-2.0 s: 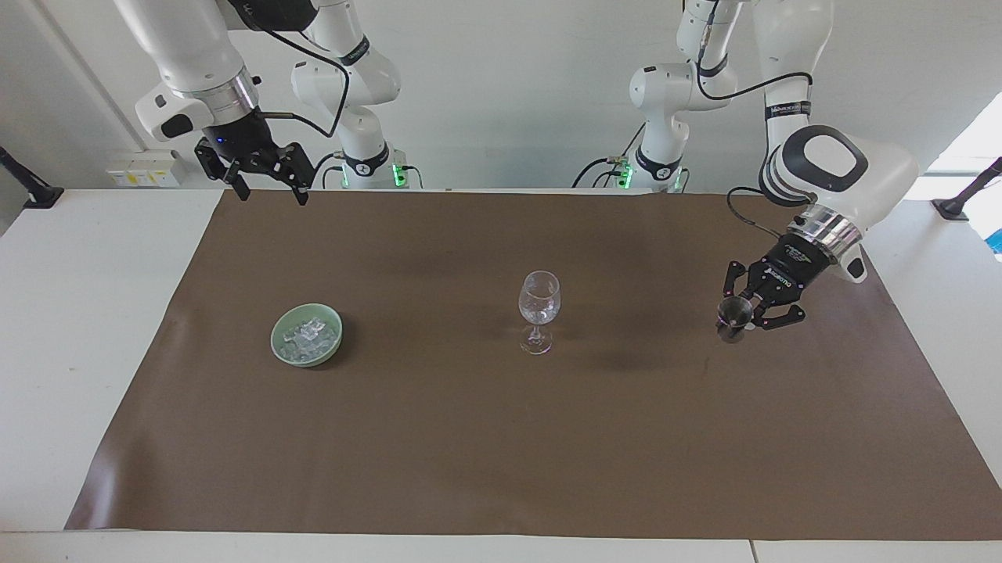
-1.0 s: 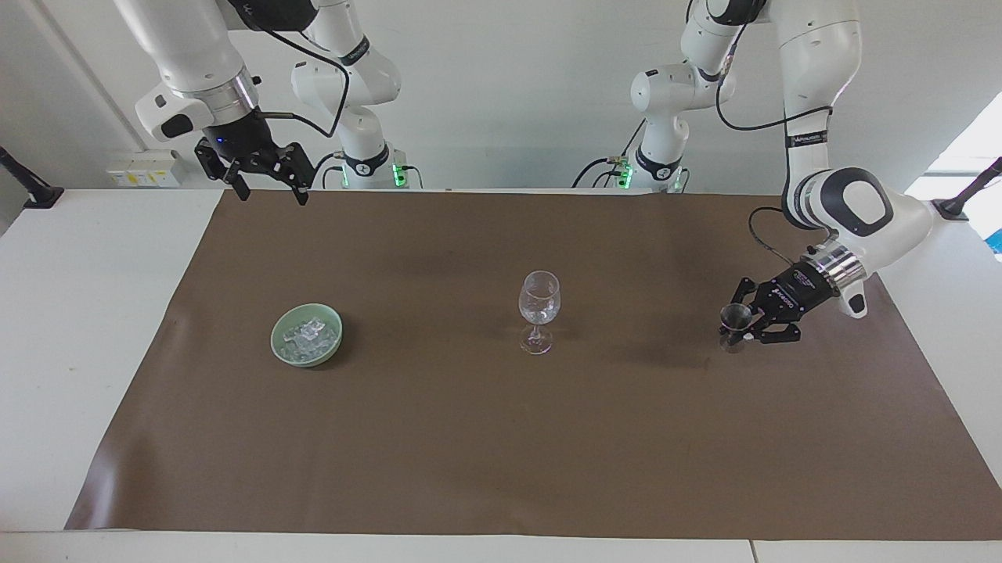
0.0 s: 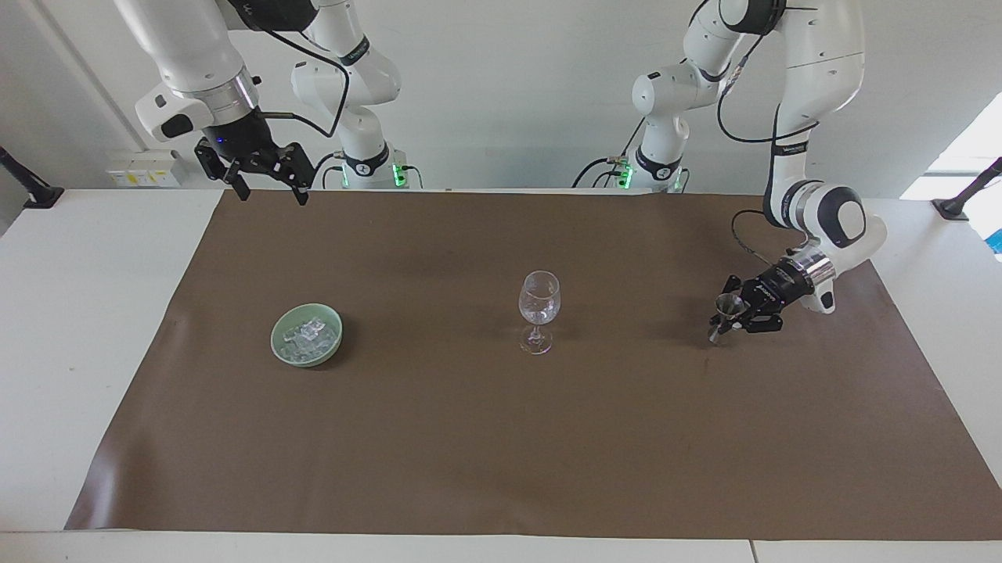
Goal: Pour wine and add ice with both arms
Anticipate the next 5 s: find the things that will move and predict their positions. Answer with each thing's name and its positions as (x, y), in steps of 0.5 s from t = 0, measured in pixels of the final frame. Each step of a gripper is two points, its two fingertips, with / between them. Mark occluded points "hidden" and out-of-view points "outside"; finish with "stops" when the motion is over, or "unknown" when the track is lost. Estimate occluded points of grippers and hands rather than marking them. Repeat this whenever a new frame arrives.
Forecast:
robot's left gripper: (721, 332)/(714, 325) (716, 336)/(710, 329) (716, 338)/(710, 331) (719, 340)/(708, 329) (741, 349)/(709, 318) (743, 349)/(712, 318) (733, 342)/(709, 310) (746, 337)/(729, 307) (774, 339)/(769, 313) (787, 330)/(799, 313) (787, 296)/(820, 288)

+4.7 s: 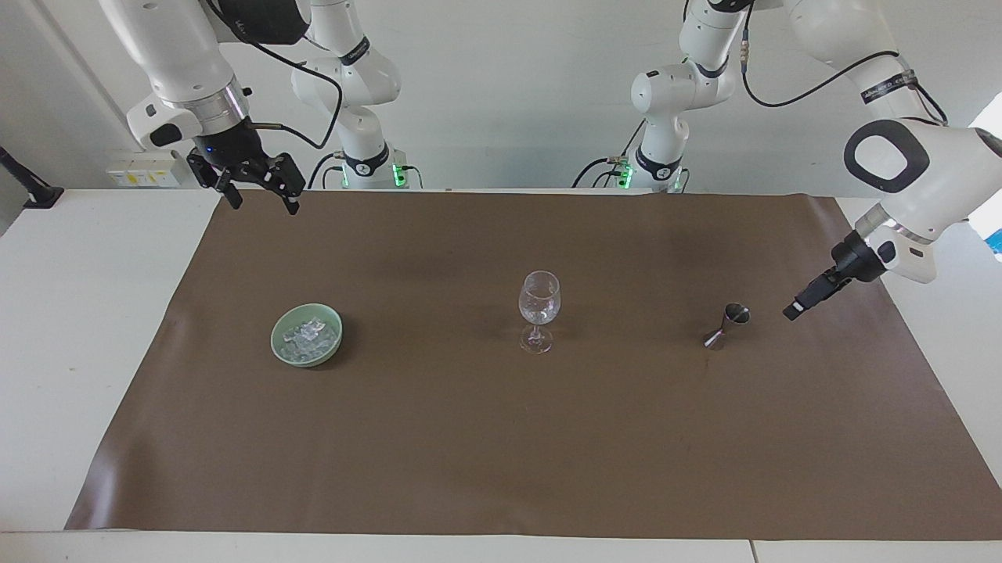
robot's left gripper: (790, 316)/(811, 303) (774, 271)/(815, 268) (792, 215)/(845, 215) (793, 211)/(849, 212) (782, 204)/(836, 206) stops
robot's right gripper: (240, 205)/(293, 210) (241, 203)/(294, 209) (242, 204)/(295, 209) (241, 201)/(294, 207) (238, 196)/(291, 201) (238, 196)/(290, 201) (242, 225)/(291, 229) (256, 274)/(305, 275) (268, 321)/(315, 319) (280, 332)/(323, 330) (294, 334)/(318, 332)

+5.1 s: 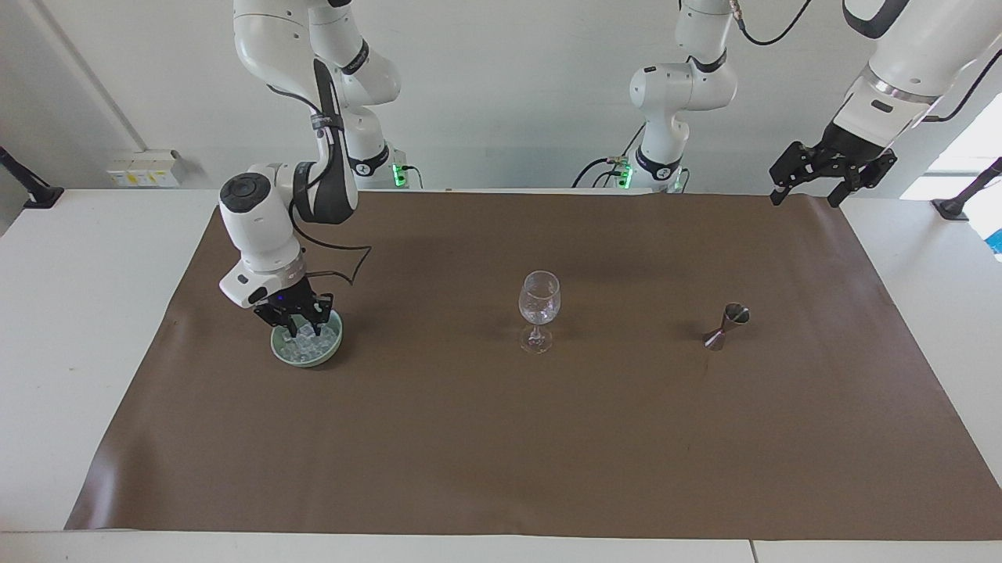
clear ice cube: (308, 332) (307, 331) (300, 320) (338, 300) (424, 283) (491, 277) (530, 276) (538, 282) (545, 279) (544, 290) (540, 310)
robot's right gripper: (294, 334)/(318, 332) (300, 334)/(315, 333) (293, 324)/(310, 323) (331, 303)/(348, 304) (417, 285)/(433, 286) (492, 277)/(507, 278) (528, 276)/(543, 276) (531, 289)/(546, 290) (541, 282)/(556, 283) (540, 283)/(555, 283) (532, 281)/(562, 282)

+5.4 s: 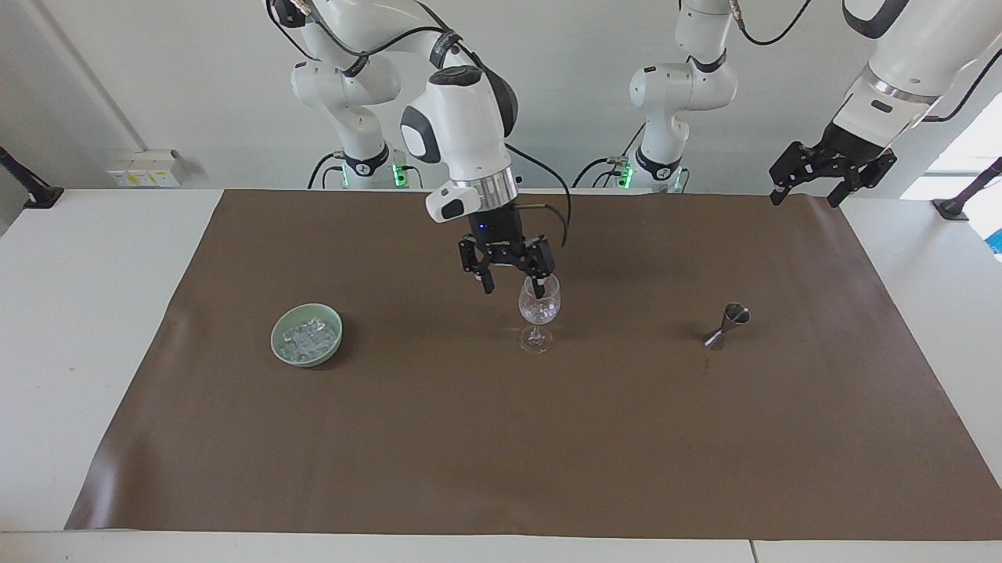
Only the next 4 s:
robot's right gripper: (488, 294)/(535, 298) (374, 300)/(423, 312) (296, 264)/(347, 277) (235, 219)/(288, 230) (212, 214)/(264, 223) stops

